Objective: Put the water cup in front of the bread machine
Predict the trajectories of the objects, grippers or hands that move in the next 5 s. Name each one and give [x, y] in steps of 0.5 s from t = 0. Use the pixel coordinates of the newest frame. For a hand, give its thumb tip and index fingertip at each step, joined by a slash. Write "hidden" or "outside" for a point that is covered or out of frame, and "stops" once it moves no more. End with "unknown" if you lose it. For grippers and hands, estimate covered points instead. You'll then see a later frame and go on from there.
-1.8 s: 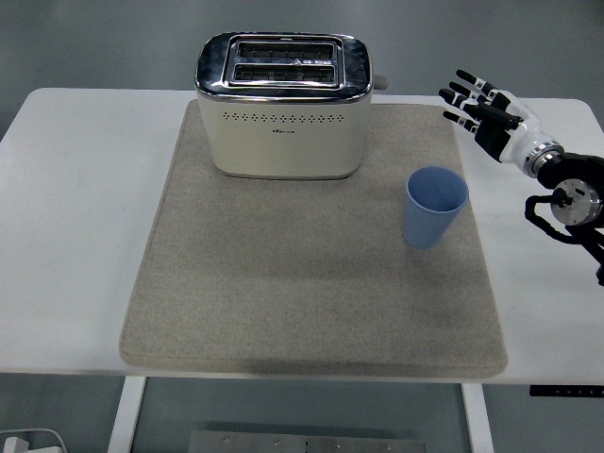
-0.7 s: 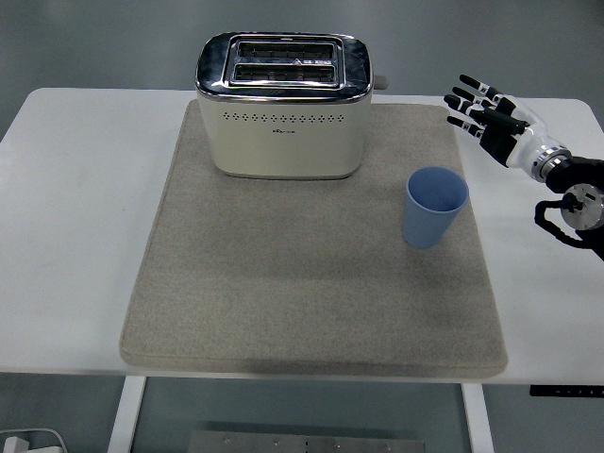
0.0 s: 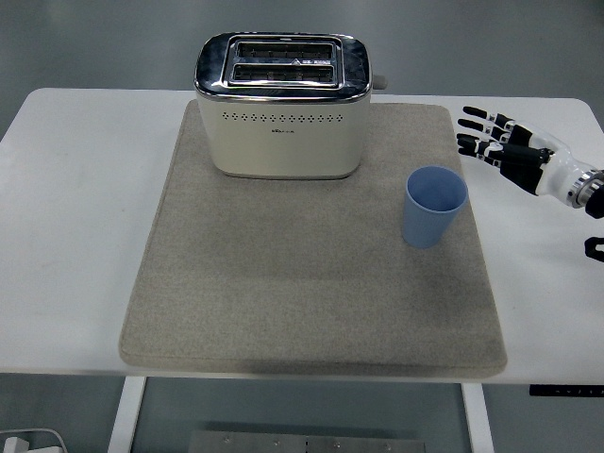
blue plastic cup: [433, 205] [433, 205] [433, 205] [433, 205] [433, 205] [433, 205] [433, 205] [433, 205] [429, 207] [422, 210] [420, 208]
black and white robot hand: [458, 142]/[459, 151] [486, 178]/[489, 174] [514, 199]/[514, 190] [504, 205]/[506, 192] [476, 219]/[480, 202] [458, 226]/[462, 210] [442, 227]/[449, 210] [428, 228]/[437, 209] [413, 228]/[426, 207] [398, 228]/[416, 206] [395, 224]/[415, 202]

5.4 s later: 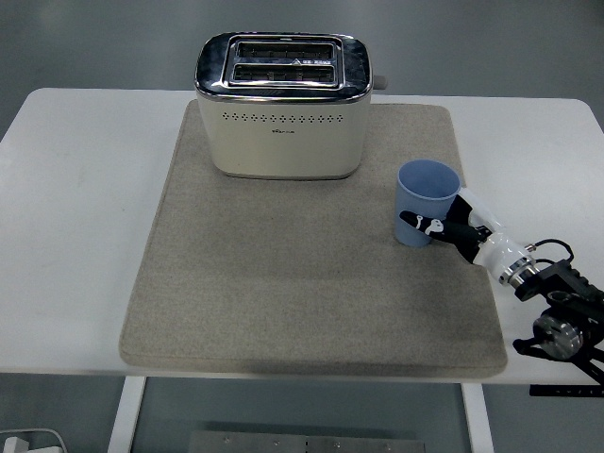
blue plastic cup: [426, 201] [400, 187] [356, 188] [321, 186] [309, 179] [316, 171] [318, 171] [318, 171] [320, 172] [320, 185] [328, 188]
black and white robot hand: [400, 215]/[420, 193] [376, 202]/[396, 179] [333, 202]/[353, 179] [298, 202]/[318, 177] [286, 194]/[306, 169] [293, 186]/[313, 161] [294, 185]/[315, 161] [294, 185]/[315, 162] [293, 188]/[314, 165] [294, 197]/[313, 172] [301, 201]/[322, 177]

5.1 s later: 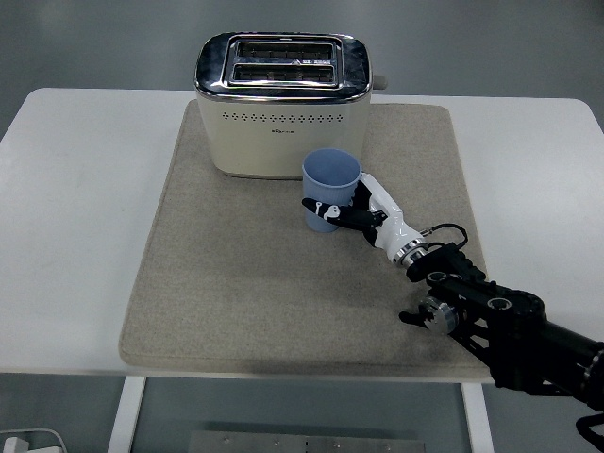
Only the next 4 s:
blue plastic cup: [329, 188] [339, 185] [340, 188] [342, 190] [346, 190] [351, 191] stops
black and white robot hand: [302, 202]/[323, 177] [322, 198]/[338, 178] [331, 205]/[344, 183] [344, 206]/[356, 188] [358, 205]/[372, 190] [382, 201]/[395, 186] [417, 187]/[431, 176] [460, 168]/[464, 163] [510, 152]/[485, 152]

